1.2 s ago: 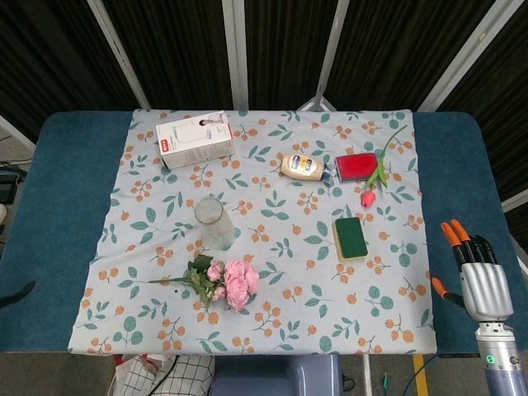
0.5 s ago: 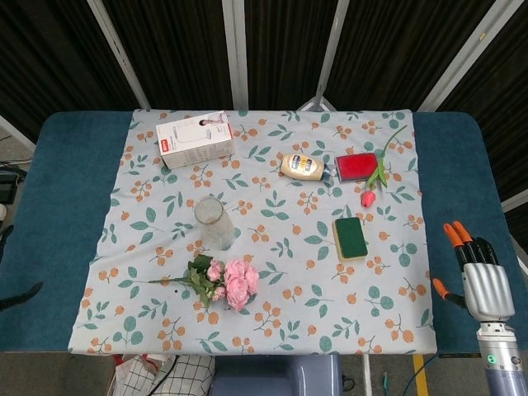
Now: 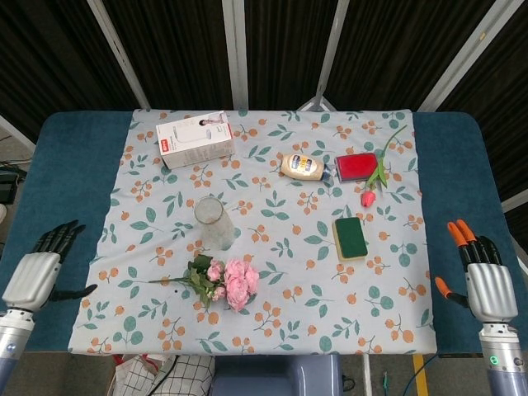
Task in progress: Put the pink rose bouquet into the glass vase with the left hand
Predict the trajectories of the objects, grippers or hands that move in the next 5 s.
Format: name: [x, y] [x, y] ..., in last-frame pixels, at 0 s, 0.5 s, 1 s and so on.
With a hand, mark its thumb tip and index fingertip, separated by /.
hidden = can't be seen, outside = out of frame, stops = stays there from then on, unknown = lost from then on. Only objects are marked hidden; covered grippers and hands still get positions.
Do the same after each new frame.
pink rose bouquet: [217, 282] [217, 282] [217, 282] [217, 282] [217, 283] [219, 285] [216, 287] [217, 287] [233, 274] [229, 220] [241, 179]
left robot hand: [96, 286]/[85, 225] [158, 294]/[161, 233] [180, 303]/[187, 246] [198, 306]/[208, 251] [214, 306]/[224, 253] [226, 309]/[238, 263] [225, 305]/[236, 266] [224, 302]/[235, 265] [227, 291]/[242, 245] [213, 241]/[225, 183] [224, 200]/[231, 146]
right robot hand: [437, 279]/[450, 223] [441, 279]/[455, 224] [443, 278]/[459, 222] [444, 278]/[460, 222] [444, 278]/[460, 222] [445, 277]/[461, 221] [444, 278]/[461, 222] [443, 278]/[460, 222] [441, 278]/[458, 223] stops

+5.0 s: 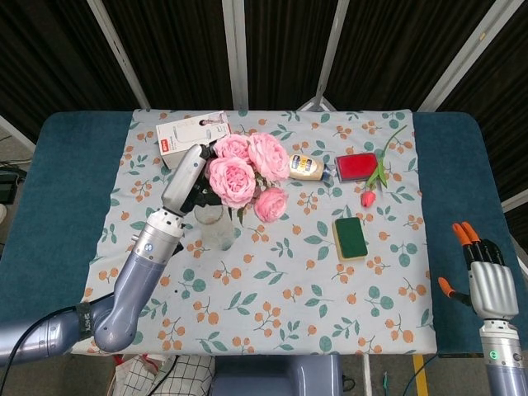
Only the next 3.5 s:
pink rose bouquet: [241, 179] [257, 175] [257, 181] [245, 193] [229, 208] [210, 215] [187, 215] [187, 215]
left robot hand: [224, 200]/[231, 146] [243, 196]/[248, 144] [243, 200]/[250, 151] [229, 210]/[237, 163] [204, 221]/[240, 165] [181, 226]/[203, 161] [146, 238]/[149, 173] [88, 262]/[74, 200]

